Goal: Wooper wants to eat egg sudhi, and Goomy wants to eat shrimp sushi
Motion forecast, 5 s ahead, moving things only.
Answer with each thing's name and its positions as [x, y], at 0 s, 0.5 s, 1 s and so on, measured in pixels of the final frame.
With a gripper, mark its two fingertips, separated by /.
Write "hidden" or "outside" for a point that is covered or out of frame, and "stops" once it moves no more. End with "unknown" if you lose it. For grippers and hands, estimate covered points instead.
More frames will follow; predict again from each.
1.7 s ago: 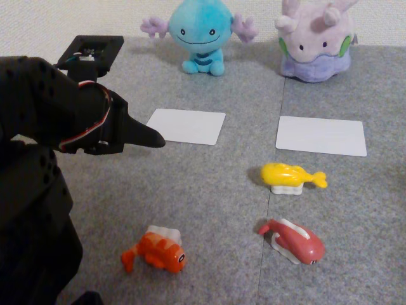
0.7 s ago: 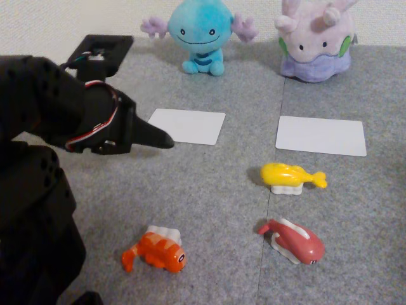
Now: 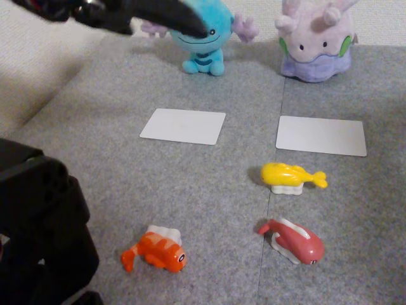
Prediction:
yellow egg sushi fish toy: [291, 178] [291, 178] [291, 178] [291, 178] [291, 178] [291, 178] [288, 173] [278, 158] [270, 142] [211, 53] [164, 66]
gripper: [140, 37]/[189, 40] [189, 52]/[231, 70] [244, 100]/[274, 128] [259, 96]/[289, 122] [274, 143]/[301, 171] [278, 170]/[303, 199] [281, 170]/[294, 185] [271, 164]/[275, 168] [266, 162]/[270, 167] [201, 60]/[207, 62] [139, 63]/[146, 64]

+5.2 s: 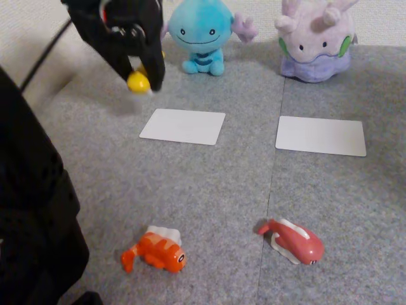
yellow egg sushi fish toy: [145, 74] [164, 90] [183, 106] [183, 113] [181, 118] [182, 119] [182, 119] [182, 119] hidden hidden hidden
gripper: [142, 91]/[148, 91] [187, 109]/[193, 109] [196, 123]/[201, 123] [178, 125]/[183, 126] [178, 126]/[202, 127] [167, 102]/[204, 104] [129, 61]/[176, 55] [151, 122]/[199, 114] [145, 186]/[186, 173] [136, 214]/[171, 197] [120, 239]/[156, 222]

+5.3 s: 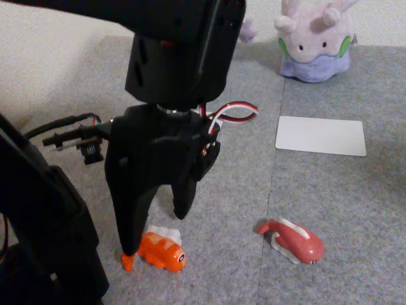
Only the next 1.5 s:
orange shrimp sushi fish toy: [156, 250] [157, 249] [159, 247] [168, 239]
gripper: [132, 256]/[167, 235] [147, 264]/[181, 240] [145, 280]/[175, 255] [158, 273]/[173, 260]

